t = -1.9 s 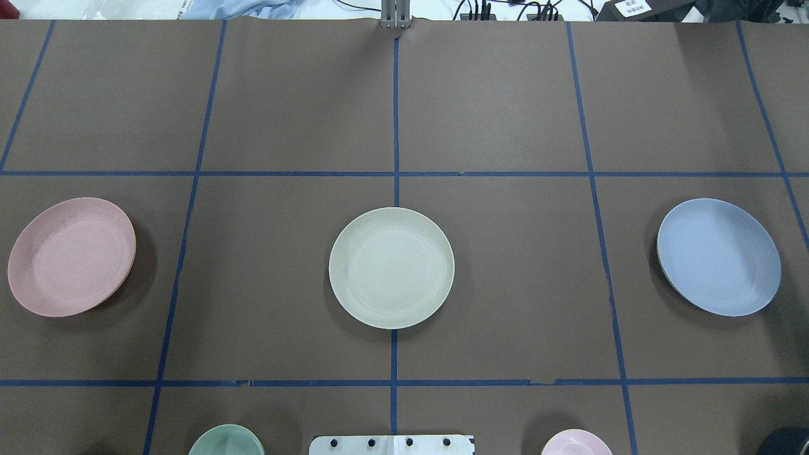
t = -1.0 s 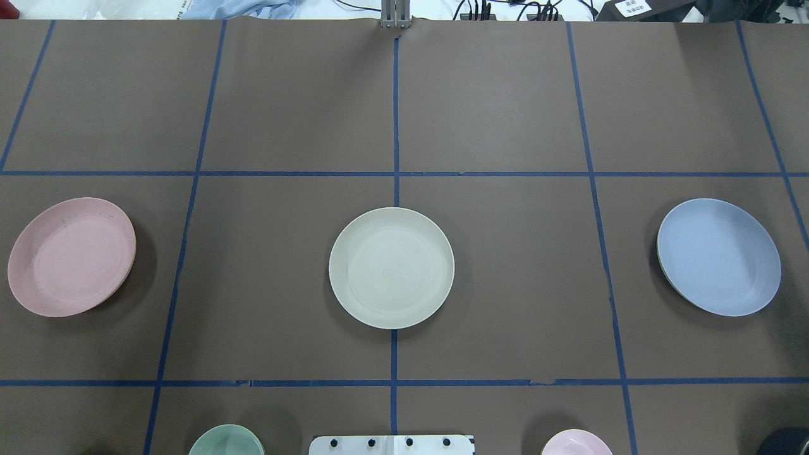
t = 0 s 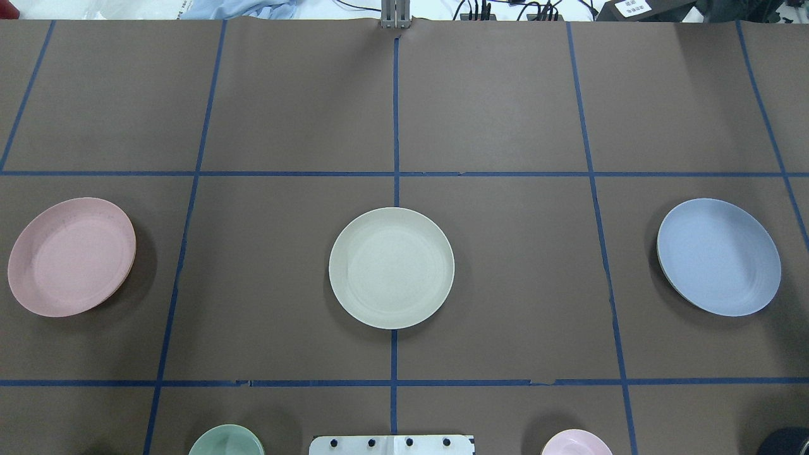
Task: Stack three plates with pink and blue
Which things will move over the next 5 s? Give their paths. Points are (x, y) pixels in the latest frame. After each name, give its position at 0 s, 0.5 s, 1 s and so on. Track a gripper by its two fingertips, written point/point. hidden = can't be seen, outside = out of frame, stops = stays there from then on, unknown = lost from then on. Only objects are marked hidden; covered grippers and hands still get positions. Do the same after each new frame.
robot's left gripper: outside outside outside outside outside outside outside outside outside/(10, 233) outside/(20, 244) outside/(25, 248)

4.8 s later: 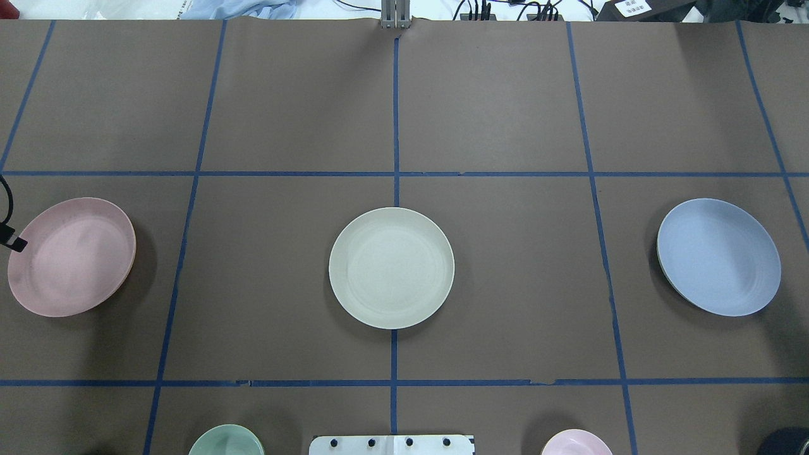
pink plate: (72, 257) (72, 257) (72, 257) (83, 258) (113, 245) (189, 227) (292, 241) (348, 261) (373, 262) (384, 261) (388, 264)
robot's left gripper: outside/(23, 247) outside/(32, 251) (11, 245)/(39, 254) (30, 252)/(33, 253) (53, 236)/(55, 237) (126, 221)/(128, 221) (239, 242)/(241, 242) (282, 265)/(284, 265) (310, 264)/(312, 264) (322, 261)/(324, 261) (326, 262)/(328, 262)

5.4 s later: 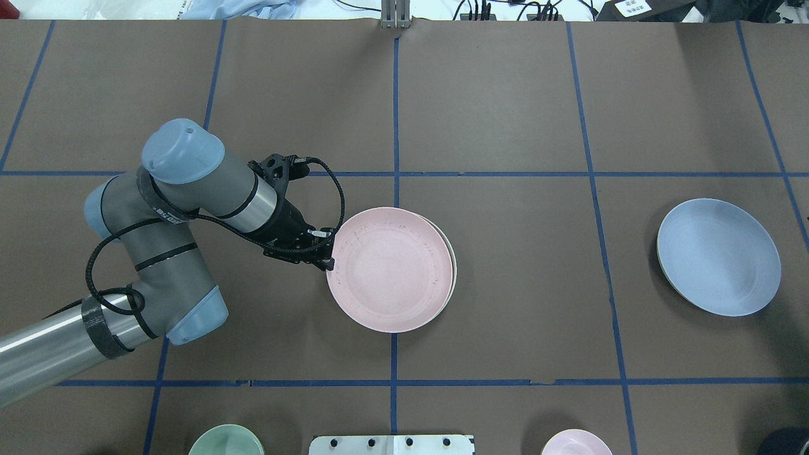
blue plate: (719, 257) (719, 257) (719, 257) (719, 257) (719, 257) (719, 257) (715, 254) (677, 238) (640, 221) (562, 212) (455, 234)
robot's left gripper: (327, 264)/(331, 264) (318, 257)/(342, 255) (304, 230)/(333, 225) (301, 226)/(330, 221) (299, 223)/(328, 218) (298, 222)/(328, 217) (298, 222)/(328, 217) (297, 221)/(327, 216) (287, 216)/(317, 210) (244, 209)/(272, 206) (195, 196)/(223, 197)
robot's right gripper: outside outside (786, 234)/outside (759, 237)/(797, 235) (750, 244)/(787, 242) (749, 250)/(784, 247) (757, 253)/(766, 252) (751, 244)/(755, 244) (721, 226)/(723, 226) (615, 216)/(617, 217) (508, 252)/(510, 253)

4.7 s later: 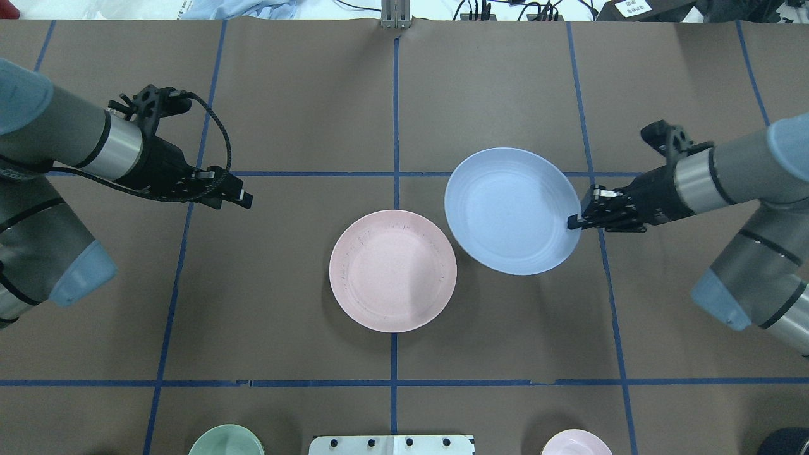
blue plate: (513, 211) (439, 241) (399, 258) (387, 265) stops
robot's left gripper: (219, 202)/(247, 201) (191, 195)/(218, 196) (189, 194)/(216, 196) (188, 195)/(216, 196) (188, 195)/(216, 196) (187, 195)/(214, 197) (152, 191)/(179, 197) (70, 183)/(96, 195) outside/(4, 187) outside outside
robot's right gripper: (565, 227)/(567, 228) (475, 267)/(477, 268) (443, 281)/(446, 282) (444, 282)/(447, 283) (447, 282)/(450, 283) (443, 264)/(473, 279) (493, 233)/(533, 253) (599, 223)/(641, 231) (714, 220)/(755, 218) outside outside

